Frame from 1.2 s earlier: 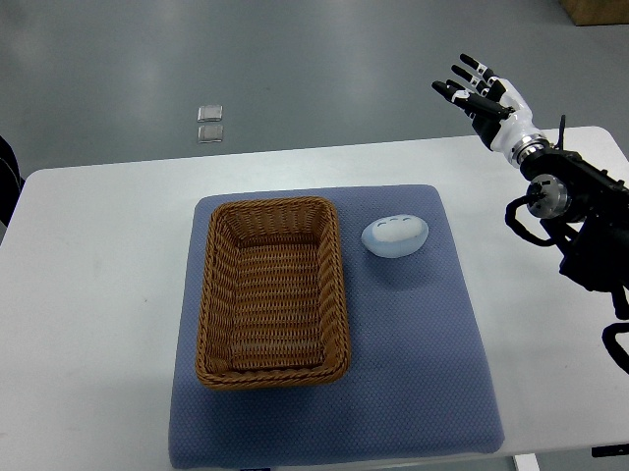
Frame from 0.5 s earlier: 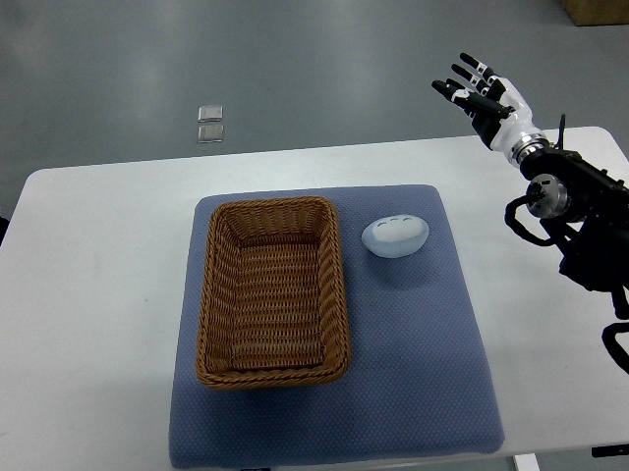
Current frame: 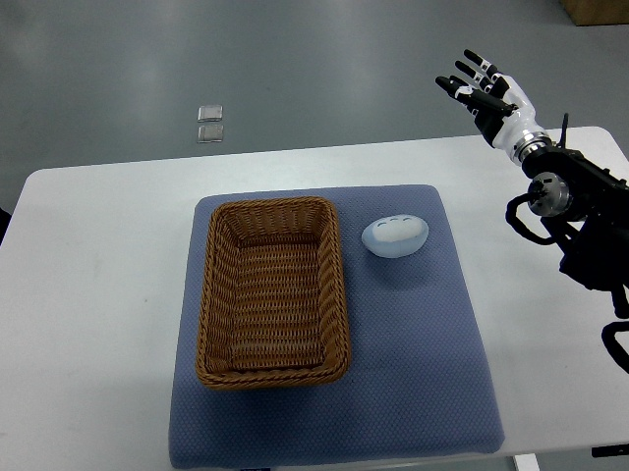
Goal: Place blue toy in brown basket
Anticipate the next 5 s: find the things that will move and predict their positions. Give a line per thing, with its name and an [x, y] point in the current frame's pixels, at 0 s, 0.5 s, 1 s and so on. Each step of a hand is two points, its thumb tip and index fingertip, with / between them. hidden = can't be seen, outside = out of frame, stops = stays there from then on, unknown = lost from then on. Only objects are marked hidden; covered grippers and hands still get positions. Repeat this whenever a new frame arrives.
light blue plush toy: [395, 236] [395, 236] [395, 236] [395, 236] [395, 236] [395, 236] [395, 238] [395, 237] [392, 217] [354, 175] [278, 211]
black and white robot hand: [437, 80]/[456, 64] [437, 77]/[455, 65] [434, 110]/[439, 66] [431, 161]/[417, 100] [430, 208]/[397, 157] [427, 243]/[392, 196] [414, 253]/[384, 211] [408, 248]/[385, 216] [399, 220]/[386, 194] [362, 178]/[349, 150] [288, 214]/[271, 185]

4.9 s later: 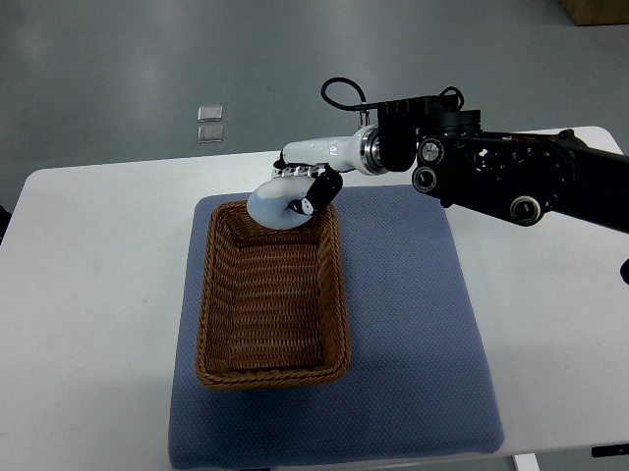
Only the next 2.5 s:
light blue plush toy: [280, 203] [272, 239] [274, 253] [275, 261] stops
black and white robot hand: [290, 206]/[273, 177] [283, 245]/[262, 215] [291, 262]/[256, 221] [293, 238]/[256, 185] [318, 174]/[289, 125] [382, 106]/[357, 85]

